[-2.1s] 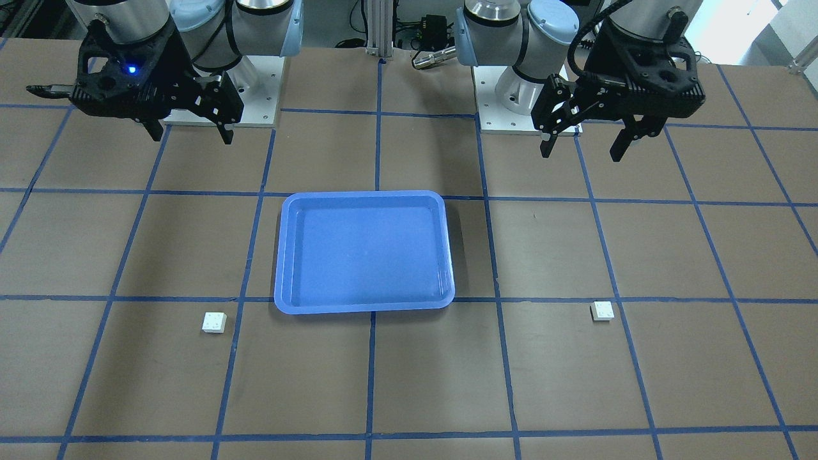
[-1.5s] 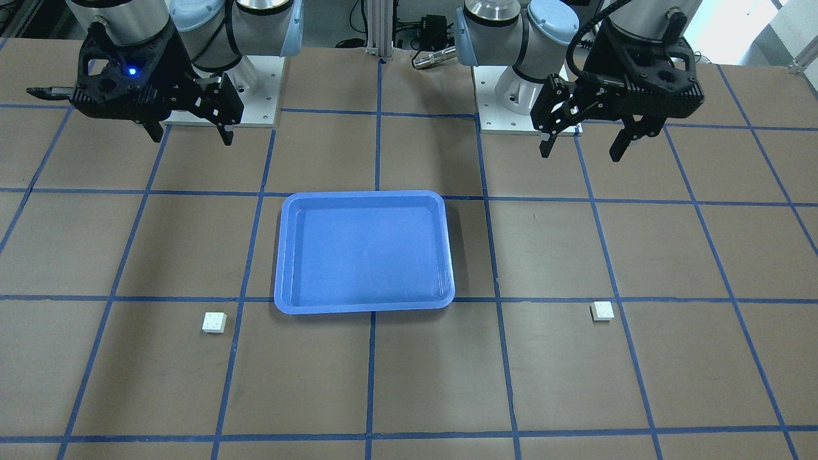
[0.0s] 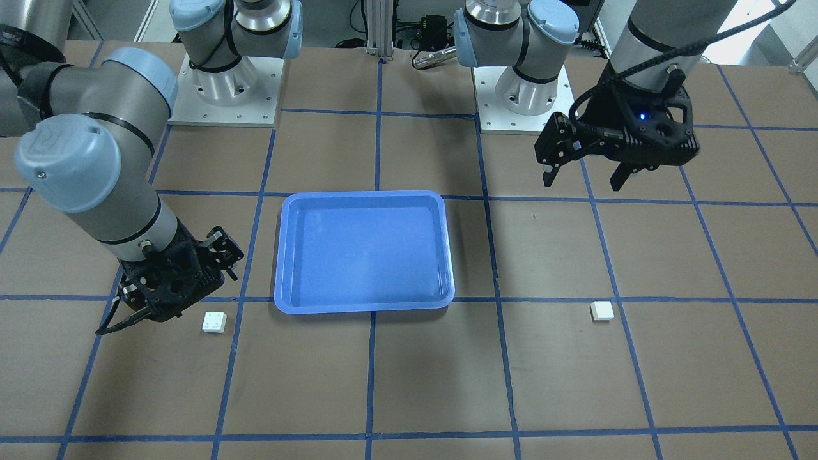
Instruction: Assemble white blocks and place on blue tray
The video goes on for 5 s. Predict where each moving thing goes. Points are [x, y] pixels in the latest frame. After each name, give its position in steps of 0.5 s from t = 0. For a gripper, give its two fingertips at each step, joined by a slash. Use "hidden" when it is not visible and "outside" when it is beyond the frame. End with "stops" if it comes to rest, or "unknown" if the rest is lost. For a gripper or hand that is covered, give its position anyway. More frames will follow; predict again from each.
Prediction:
white block: [213, 322] [213, 322] [213, 322] [213, 322] [213, 322] [213, 322] [214, 322] [214, 324] [214, 326] [230, 306] [259, 267]
white block: [602, 310] [602, 310] [602, 310] [602, 310] [602, 310] [600, 310] [588, 308] [550, 300] [512, 292] hidden hidden
robot's left gripper: [609, 188]/[548, 184] [623, 252]/[570, 250] [625, 295]/[578, 294] [631, 300]/[587, 300] [623, 303]/[581, 303] [617, 305]/[579, 305] [603, 307]/[587, 307] [604, 303]/[588, 304] [536, 293]/[520, 295] [453, 262]/[437, 264] [402, 238]/[385, 238]
robot's right gripper: [232, 277]/[181, 309] [180, 273]/[145, 318] [151, 266]/[124, 314] [172, 267]/[156, 312] [195, 277]/[182, 321] [202, 295]/[189, 339] [213, 296]/[202, 338] [215, 301]/[206, 335] [212, 317]/[207, 334] [213, 312]/[208, 330] [246, 260]/[243, 277]

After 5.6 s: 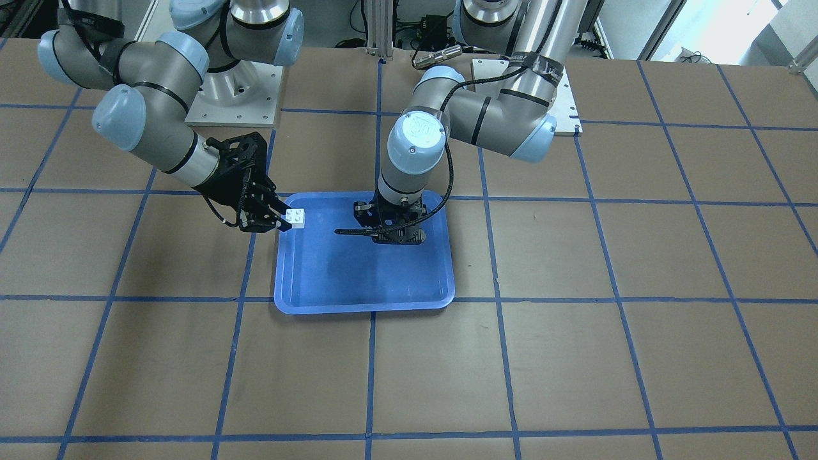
white block: [294, 218] [316, 230] [336, 236] [355, 240] [361, 238] stops
robot's left gripper: [391, 232]/[374, 232] [408, 233]/[367, 232] [432, 243]/[392, 245] [410, 240]/[402, 241] [399, 238]/[399, 238] [399, 238]/[399, 238] [399, 239]/[399, 239] [399, 239]/[399, 239] [398, 239]/[398, 239] [394, 237]/[394, 237] [389, 234]/[389, 234]
robot's right gripper: [289, 214]/[289, 228] [312, 225]/[311, 239] [325, 236]/[325, 250] [349, 236]/[350, 250] [357, 232]/[358, 245] [358, 232]/[360, 245] [358, 232]/[360, 246] [357, 224]/[357, 252] [353, 227]/[346, 265] [331, 227]/[314, 270] [271, 214]/[234, 262]

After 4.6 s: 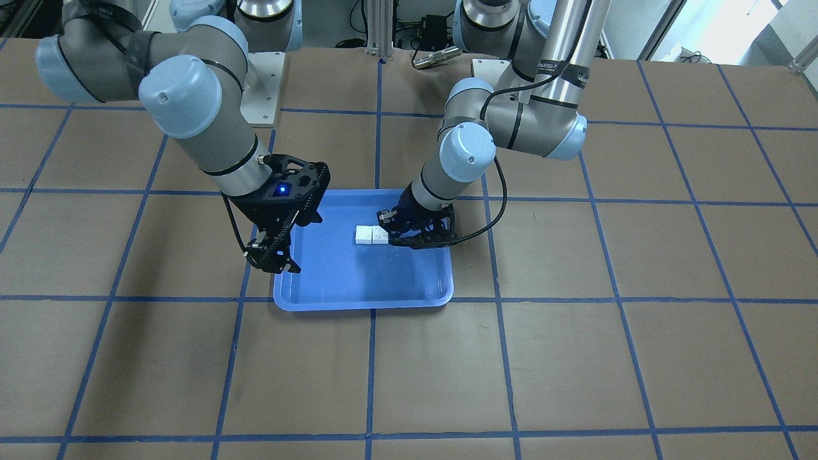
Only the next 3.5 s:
robot's left gripper: [392, 236]/[392, 236] [389, 234]/[389, 234] [390, 237]/[390, 237] [398, 243]/[398, 243] [452, 250]/[449, 250] [526, 214]/[521, 214] [577, 175]/[550, 175] [595, 175]/[535, 175]
robot's right gripper: [317, 224]/[297, 269] [252, 201]/[206, 247] [219, 164]/[150, 192] [207, 175]/[132, 177] [194, 182]/[122, 174] [192, 183]/[120, 175] [189, 174]/[115, 165] [194, 155]/[122, 146]

